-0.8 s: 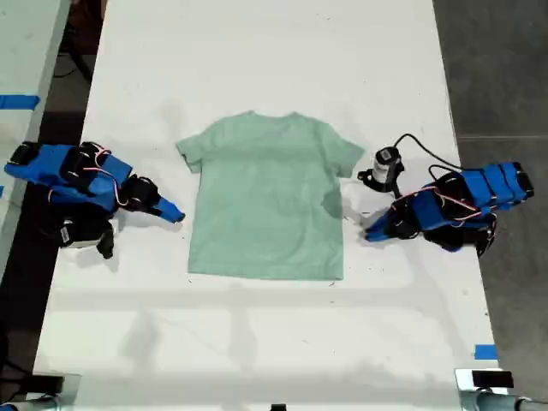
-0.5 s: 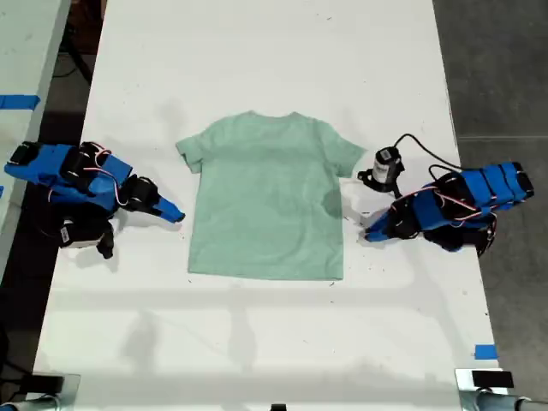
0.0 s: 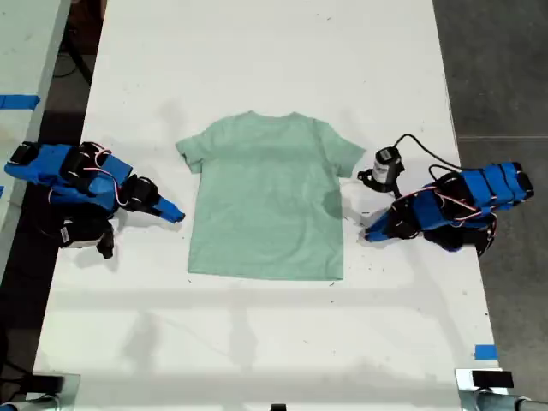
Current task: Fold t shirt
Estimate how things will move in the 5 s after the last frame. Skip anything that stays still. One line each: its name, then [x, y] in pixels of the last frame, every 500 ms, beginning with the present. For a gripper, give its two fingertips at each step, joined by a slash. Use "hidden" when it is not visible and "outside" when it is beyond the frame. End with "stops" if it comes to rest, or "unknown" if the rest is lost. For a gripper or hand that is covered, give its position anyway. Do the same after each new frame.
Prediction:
mint green t-shirt: [268, 193] [268, 193] [268, 193] [268, 193] [268, 193] [268, 193] [269, 193] [272, 192] [267, 196] [262, 201] [261, 202]
robot's left gripper: [178, 221]/[180, 221] [178, 221]/[180, 221] [184, 205]/[186, 204] [187, 195]/[193, 191] [187, 193]/[190, 191] [187, 185]/[191, 182] [187, 186]/[191, 183] [187, 188]/[190, 185] stops
robot's right gripper: [371, 234]/[370, 237] [369, 205]/[367, 206] [366, 216]/[365, 215] [365, 230]/[365, 230] [379, 180]/[356, 173] [375, 158]/[360, 153] [366, 153]/[352, 147] [364, 151]/[362, 151] [321, 137]/[319, 137] [289, 173]/[285, 174] [315, 136]/[287, 133]

